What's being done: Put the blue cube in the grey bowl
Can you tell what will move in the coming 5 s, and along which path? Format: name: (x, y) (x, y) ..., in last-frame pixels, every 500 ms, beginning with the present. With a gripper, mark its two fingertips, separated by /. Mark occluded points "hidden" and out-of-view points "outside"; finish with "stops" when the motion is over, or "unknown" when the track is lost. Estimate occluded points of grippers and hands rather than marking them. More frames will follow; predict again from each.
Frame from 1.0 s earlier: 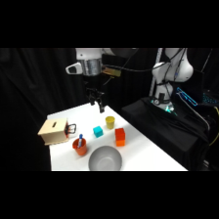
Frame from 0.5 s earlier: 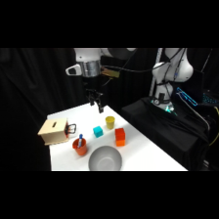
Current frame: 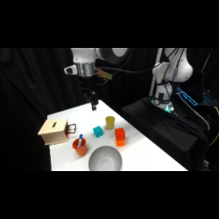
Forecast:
blue cube: (98, 132) (98, 132) (98, 132) (98, 132) (98, 132) (98, 132) (98, 132) (98, 132) (97, 131) (96, 126) (101, 125)
gripper: (88, 102)/(94, 109) (89, 107)/(94, 114) (93, 112)/(98, 118) (95, 118)/(100, 125) (95, 122)/(101, 130) (95, 125)/(100, 133) (96, 127)/(101, 135) (96, 129)/(100, 136) (96, 129)/(98, 134) (94, 125)/(96, 129) (97, 118)/(100, 123)

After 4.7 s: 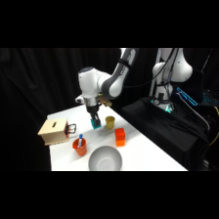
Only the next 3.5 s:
blue cube: (96, 124) (103, 125) (109, 129) (111, 142) (106, 156) (103, 162) (103, 166) (103, 166)
gripper: (94, 122)/(96, 127) (100, 118)/(103, 123) (107, 126)/(112, 132) (109, 139)/(114, 145) (104, 151)/(109, 159) (99, 155)/(105, 166) (95, 149)/(104, 164) (94, 133)/(102, 147)

